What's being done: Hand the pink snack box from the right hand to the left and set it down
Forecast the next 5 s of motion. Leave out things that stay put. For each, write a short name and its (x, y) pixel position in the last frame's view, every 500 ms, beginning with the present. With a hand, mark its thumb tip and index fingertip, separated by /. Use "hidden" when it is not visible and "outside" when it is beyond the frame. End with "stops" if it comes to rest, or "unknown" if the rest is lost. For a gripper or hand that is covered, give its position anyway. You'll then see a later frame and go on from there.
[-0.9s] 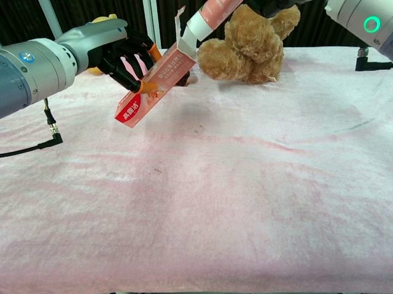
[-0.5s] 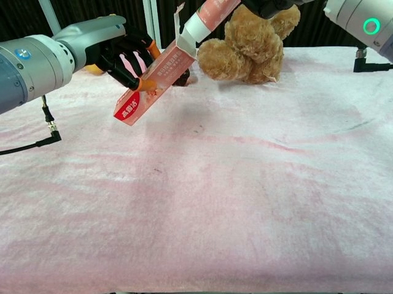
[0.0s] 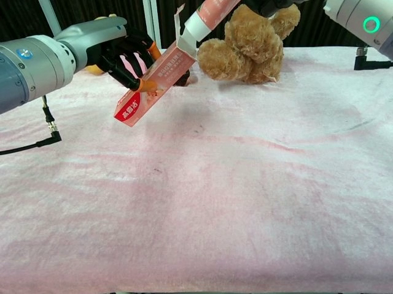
pink toothpaste box: (157, 83) (163, 86) (169, 83) (174, 81) (180, 81) (180, 79) (169, 79) (133, 92) (109, 107) (122, 128) (122, 128)
pink toothpaste tube: (217, 8) (217, 10) (221, 9) (223, 10) (217, 14) (206, 29) hidden hidden hidden hidden hidden
left robot hand: (155, 86)/(159, 58) (163, 89)/(166, 61) (168, 86)/(171, 57) (173, 84)/(175, 54) (177, 85)/(177, 52) (179, 83)/(177, 52) (167, 83)/(166, 51) (133, 98)/(139, 70) (109, 112)/(119, 88) (106, 127)/(130, 75) (79, 119)/(105, 42)
right robot hand: (241, 0)/(236, 0) (237, 1)/(234, 0) (241, 0)/(237, 0) (242, 1)/(239, 0) (238, 6)/(237, 0) (239, 6)/(240, 0) (244, 3)/(247, 0) (257, 1)/(259, 0) (257, 2)/(262, 0) (271, 8)/(280, 0) (359, 72)/(390, 15)

